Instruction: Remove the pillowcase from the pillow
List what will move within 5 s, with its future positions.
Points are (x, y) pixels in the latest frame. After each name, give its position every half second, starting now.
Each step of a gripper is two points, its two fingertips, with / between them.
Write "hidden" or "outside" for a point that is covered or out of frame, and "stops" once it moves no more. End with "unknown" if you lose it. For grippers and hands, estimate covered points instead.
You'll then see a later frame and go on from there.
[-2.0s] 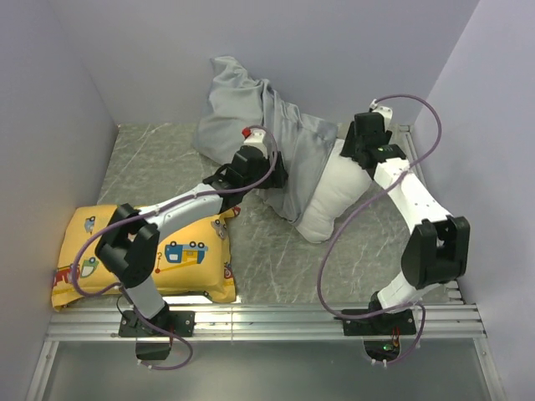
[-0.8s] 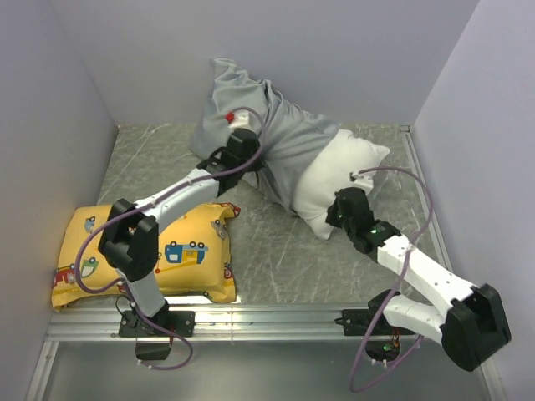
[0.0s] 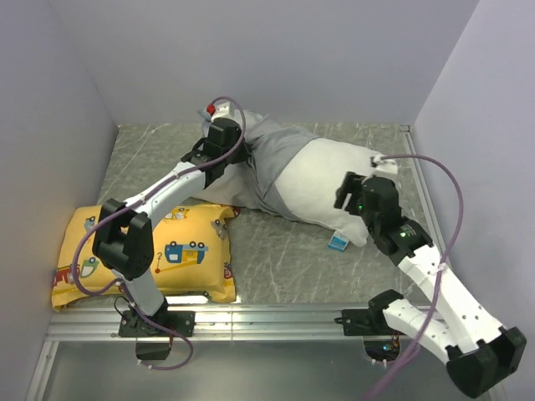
white pillow: (294, 175) (295, 175) (299, 175) (299, 173) (303, 174) (322, 176) (323, 176) (329, 176) (332, 178) (324, 194) (323, 196)
gray pillowcase: (253, 164) (253, 164) (252, 163) (255, 162) (256, 165) (261, 163) (267, 168) (290, 173) (289, 171) (272, 169) (267, 166)
robot's left gripper: (249, 149)/(249, 149) (251, 149)/(251, 149) (247, 148)/(272, 146) (240, 174)/(264, 173) (262, 182)/(262, 182) (184, 157)/(184, 157) (198, 159)/(218, 149) (232, 177)/(258, 173) (225, 176)/(255, 171) (257, 138)/(289, 137) (281, 148)/(308, 155)
robot's right gripper: (338, 191)/(360, 195) (292, 206)/(314, 200) (302, 182)/(302, 182) (317, 168)/(317, 168) (321, 169)/(321, 169) (349, 160)/(349, 160) (357, 164)/(357, 164) (363, 163)/(363, 163) (358, 175)/(358, 175) (308, 231)/(308, 231) (302, 226)/(302, 226)

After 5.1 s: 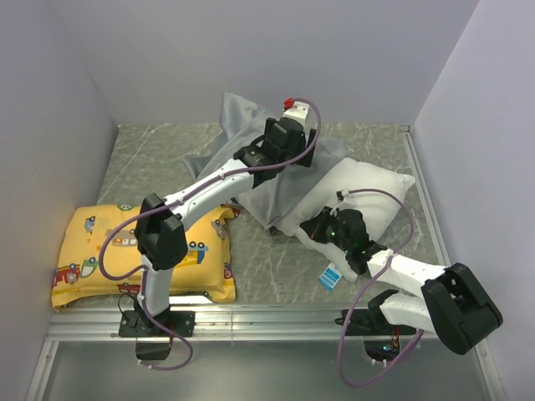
white pillow: (323, 196) (322, 196) (305, 183) (290, 177) (292, 176) (296, 173) (302, 167) (320, 189) (312, 189) (302, 189) (316, 187)
gray pillowcase: (267, 165) (265, 166) (236, 170) (215, 173) (224, 170) (231, 166) (240, 160) (263, 171) (246, 165) (226, 154) (242, 162)
robot's left gripper: (281, 144)/(308, 152) (296, 148)/(312, 155) (241, 120)/(241, 120) (217, 130)/(228, 126) (212, 135)/(236, 128) (218, 170)/(241, 165) (204, 162)/(230, 156) (234, 162)/(261, 161) (254, 160)/(254, 160) (199, 150)/(199, 150) (229, 156)/(229, 156)
robot's right gripper: (302, 226)/(302, 226) (302, 226)/(302, 226) (302, 224)/(302, 224) (307, 213)/(314, 214) (285, 220)/(308, 216) (295, 210)/(297, 209) (302, 151)/(302, 151) (329, 166)/(329, 166) (326, 162)/(326, 162) (327, 159)/(328, 160) (293, 160)/(318, 158)

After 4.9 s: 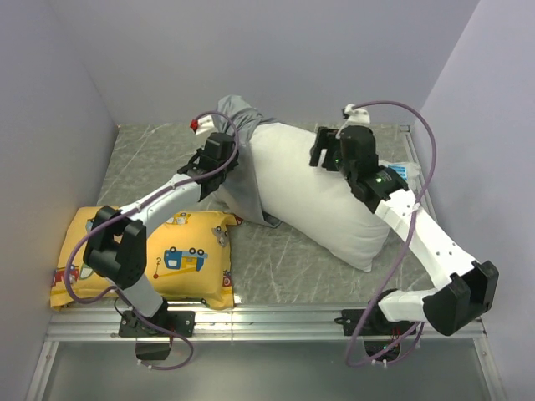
white pillow: (314, 188) (324, 185) (331, 179) (334, 189) (330, 198) (328, 203) (326, 206) (331, 206) (336, 206) (339, 204) (328, 201)
gray pillowcase: (241, 162) (246, 161) (260, 152) (262, 160) (256, 162) (247, 166) (242, 169) (247, 167) (252, 164) (257, 156) (250, 174)
robot's left gripper: (227, 158)/(227, 158) (235, 152)/(235, 152) (225, 155)/(251, 148) (237, 174)/(262, 170) (211, 154)/(211, 154) (206, 159)/(206, 159) (220, 161)/(220, 161) (217, 160)/(241, 152) (237, 180)/(249, 178) (212, 167)/(212, 167) (218, 172)/(218, 172)
robot's right gripper: (311, 151)/(335, 153) (280, 201)/(304, 195) (303, 175)/(303, 175) (311, 173)/(311, 173) (329, 173)/(329, 173) (328, 175)/(337, 176) (265, 187)/(290, 177) (274, 185)/(274, 185) (274, 182)/(274, 182) (303, 178)/(303, 178) (309, 176)/(309, 176)

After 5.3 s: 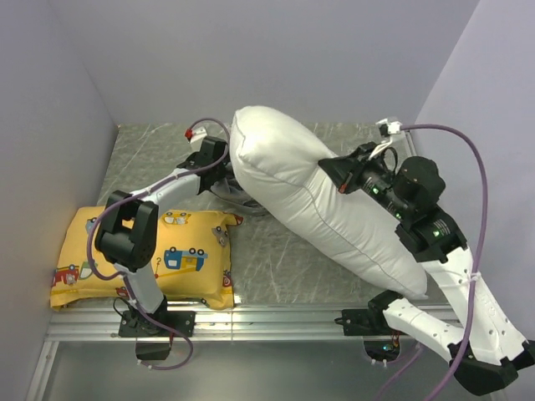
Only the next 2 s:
white pillow: (323, 200) (325, 184) (333, 204) (330, 205) (328, 205)
robot's left gripper: (219, 172)/(219, 172) (218, 184)/(232, 177) (209, 170)/(227, 160) (194, 180)/(215, 171) (188, 183)/(210, 176)
robot's right gripper: (321, 159)/(321, 159) (317, 133)/(317, 133) (289, 167)/(297, 168) (306, 157)/(329, 159) (321, 175)/(346, 178)

